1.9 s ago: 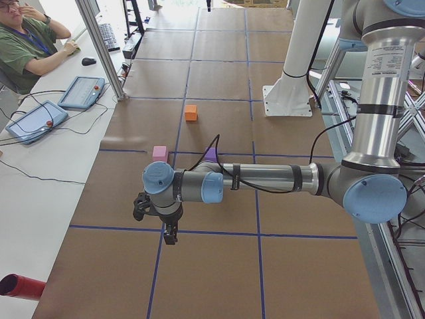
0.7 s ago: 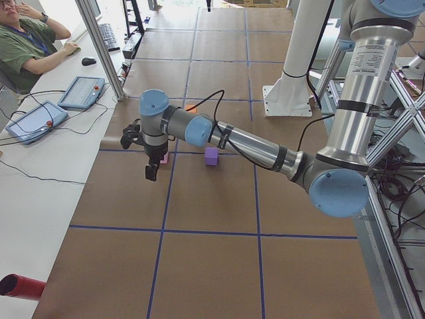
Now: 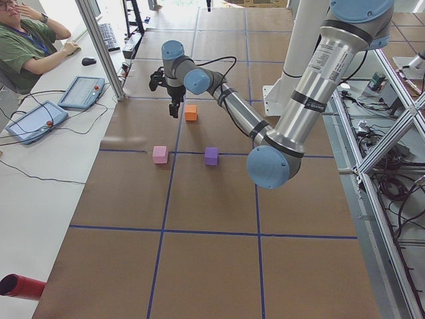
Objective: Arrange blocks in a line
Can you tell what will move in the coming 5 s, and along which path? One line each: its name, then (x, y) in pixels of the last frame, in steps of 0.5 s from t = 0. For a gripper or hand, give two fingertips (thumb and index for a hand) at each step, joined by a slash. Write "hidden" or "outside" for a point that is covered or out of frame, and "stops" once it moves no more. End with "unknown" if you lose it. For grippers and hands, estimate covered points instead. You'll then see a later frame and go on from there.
orange cube: (191, 113) (191, 113) (191, 113) (191, 113) (191, 113) (191, 113) (192, 114) (194, 114) (190, 120) (180, 132) (180, 139)
robot's left gripper: (176, 118)/(181, 103) (186, 114)/(191, 103) (188, 112)/(190, 100) (188, 113)/(190, 101) (189, 116)/(191, 105) (193, 118)/(195, 107) (192, 115)/(193, 108) (195, 114)/(196, 107) (195, 124)/(197, 117) (182, 138)/(185, 131) (182, 148)/(185, 141)

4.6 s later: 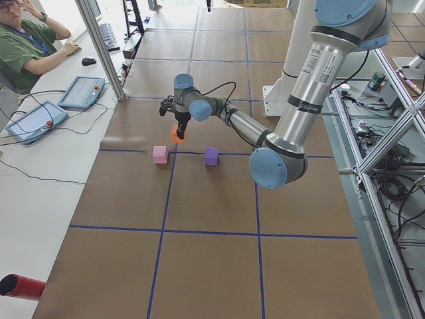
orange cube: (179, 134) (180, 140) (182, 146) (184, 152) (185, 153) stops
robot's left gripper: (181, 140)/(184, 132) (183, 149)/(186, 142) (186, 156)/(188, 148) (187, 157)/(189, 148) (188, 156)/(189, 148) (188, 156)/(190, 148) (188, 158)/(191, 145) (188, 156)/(191, 142) (181, 148)/(185, 133) (163, 166)/(169, 148) (161, 203)/(171, 183)

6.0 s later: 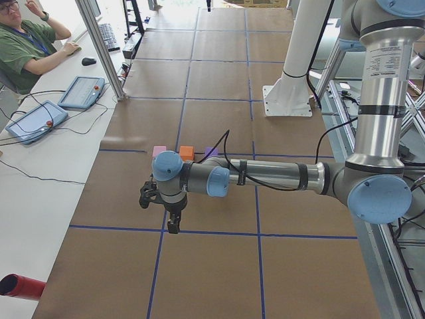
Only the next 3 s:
human hand on the left: (25, 5)/(27, 0) (28, 3)/(25, 0) (29, 2)/(25, 0) (29, 2)/(25, 0) (25, 4)/(20, 0) (21, 5)/(17, 1) (20, 7)/(17, 2)
robot's left gripper: (177, 230)/(182, 208) (179, 234)/(182, 210) (180, 236)/(182, 212) (180, 237)/(183, 213) (182, 237)/(184, 213) stops

